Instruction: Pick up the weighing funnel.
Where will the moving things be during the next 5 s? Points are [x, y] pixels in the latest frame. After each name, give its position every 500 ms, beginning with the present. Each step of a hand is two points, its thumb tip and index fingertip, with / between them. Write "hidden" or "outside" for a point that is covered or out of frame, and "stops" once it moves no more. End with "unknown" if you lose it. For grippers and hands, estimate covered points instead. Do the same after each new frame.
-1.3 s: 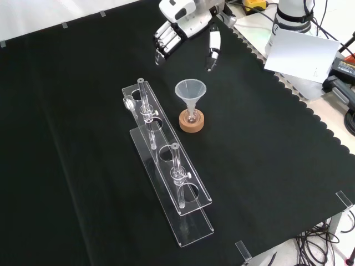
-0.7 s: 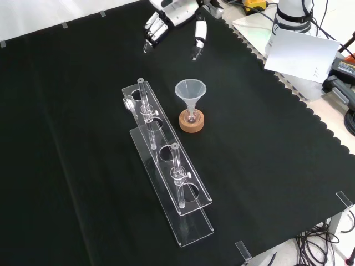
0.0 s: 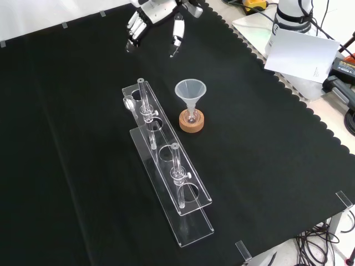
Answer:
white five-fingered robot hand: [171, 56]/[129, 50] [163, 61]/[121, 57] [155, 78]/[117, 77] [152, 90]/[115, 91] [151, 94]/[115, 97] [150, 97]/[115, 102] [149, 100]/[116, 106] [148, 100]/[116, 107] [148, 101]/[118, 108] [148, 103]/[121, 110] [145, 98]/[119, 104]

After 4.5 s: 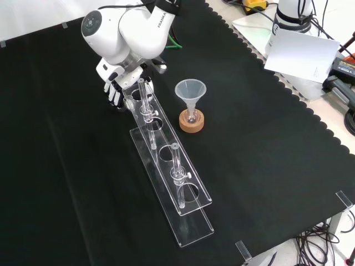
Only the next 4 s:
white five-fingered robot hand: [148, 103]/[121, 110] [145, 98]/[119, 104] [147, 101]/[121, 107] [147, 102]/[121, 108] [147, 102]/[121, 108] [147, 100]/[121, 106] [146, 101]/[123, 107] [141, 98]/[125, 103] [139, 96]/[124, 100]

